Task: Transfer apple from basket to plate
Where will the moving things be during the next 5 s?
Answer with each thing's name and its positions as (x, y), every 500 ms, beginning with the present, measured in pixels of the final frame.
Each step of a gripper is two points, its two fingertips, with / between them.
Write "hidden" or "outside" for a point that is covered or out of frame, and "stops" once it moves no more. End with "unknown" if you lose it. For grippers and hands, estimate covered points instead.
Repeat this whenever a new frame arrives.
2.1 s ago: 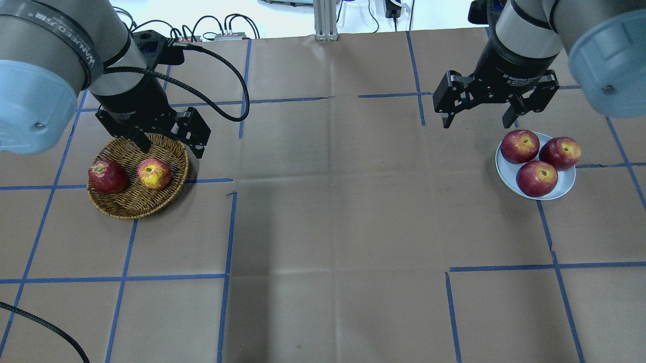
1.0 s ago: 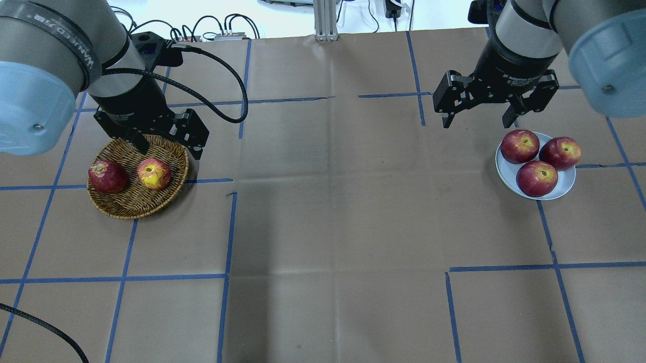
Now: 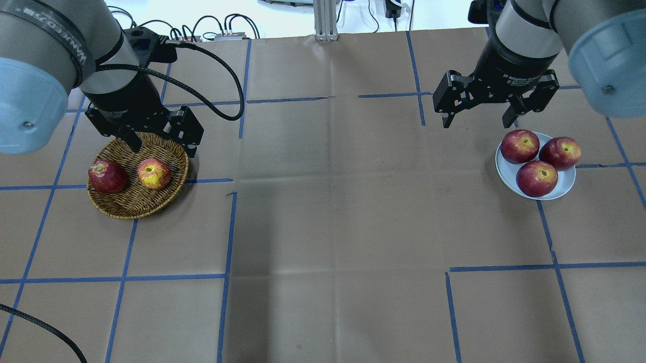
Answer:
red-yellow apple: (153, 173) (153, 173) (153, 173) (153, 173) (153, 173) (153, 173) (153, 173) (153, 172) (168, 161) (221, 154) (263, 160)
robot's left gripper: (142, 148)/(192, 153) (139, 140)/(184, 148) (125, 139)/(160, 148) (134, 149)/(163, 158) (147, 163)/(175, 170) (149, 168)/(176, 175) (143, 171)/(171, 179) (147, 173)/(169, 180) (153, 159)/(170, 163) (220, 154)/(240, 156) (295, 163)/(315, 161)

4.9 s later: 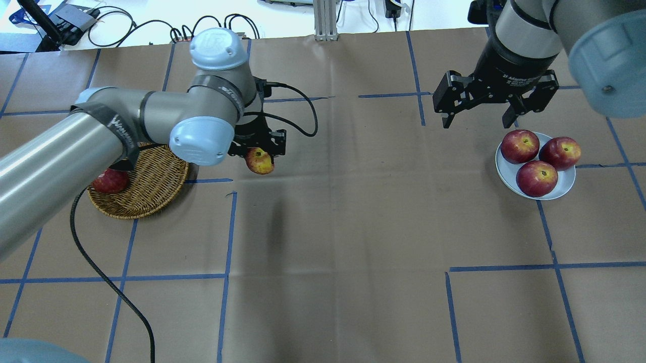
red-yellow apple: (259, 159) (291, 163) (323, 167) (337, 170) (334, 171) stops
robot's left gripper: (288, 162)/(308, 161) (325, 170)/(345, 169) (328, 168)/(347, 167) (325, 171)/(344, 170) (323, 172)/(342, 172) (316, 173)/(345, 172) (313, 162)/(349, 160) (297, 137)/(336, 137) (236, 119)/(277, 121) (205, 106)/(250, 108) (195, 109)/(239, 112)
robot's right gripper: (447, 123)/(502, 123) (447, 123)/(502, 123) (447, 123)/(502, 123) (447, 123)/(502, 123) (447, 123)/(502, 123) (447, 123)/(502, 123) (447, 123)/(502, 123) (448, 122)/(503, 122) (453, 120)/(509, 119) (438, 108)/(494, 108) (375, 102)/(425, 103)

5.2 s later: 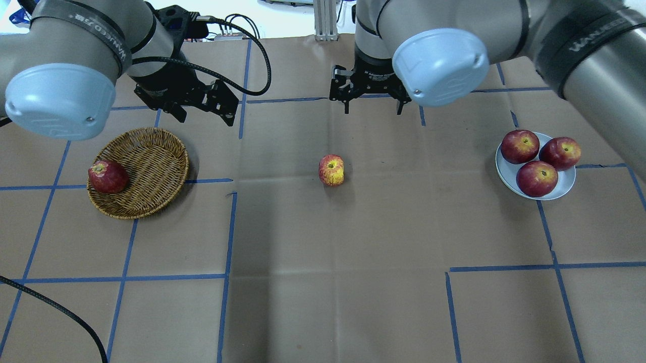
red-yellow apple: (331, 169) (331, 169) (331, 169) (331, 169) (331, 168) (341, 155) (415, 125) (514, 114) (557, 132) (561, 143) (558, 146)
robot's left gripper: (187, 117)/(231, 120) (162, 128)/(208, 135) (159, 140)/(205, 146) (167, 139)/(213, 144) stops
robot's right gripper: (352, 108)/(399, 109) (321, 132)/(363, 133) (318, 146)/(355, 147) (314, 161)/(349, 161) (317, 168)/(348, 168) (325, 155)/(346, 156) (396, 118)/(420, 117) (512, 115)/(535, 110) (548, 134)/(569, 129) (546, 144)/(566, 139) (546, 142)/(567, 137)

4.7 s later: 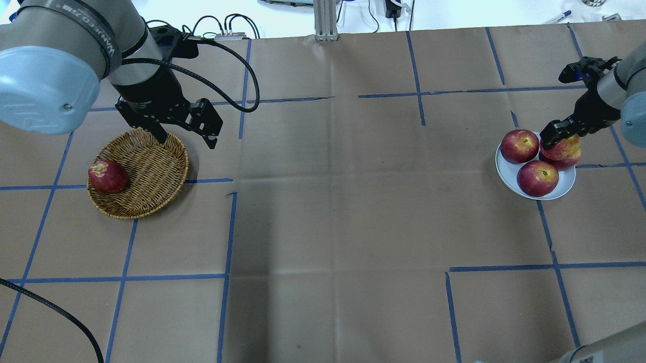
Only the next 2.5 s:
robot's right gripper: (546, 144)/(566, 139) (545, 141)/(570, 135) (541, 128)/(578, 119) (523, 100)/(565, 90) (472, 104)/(523, 100) (448, 121)/(501, 117)

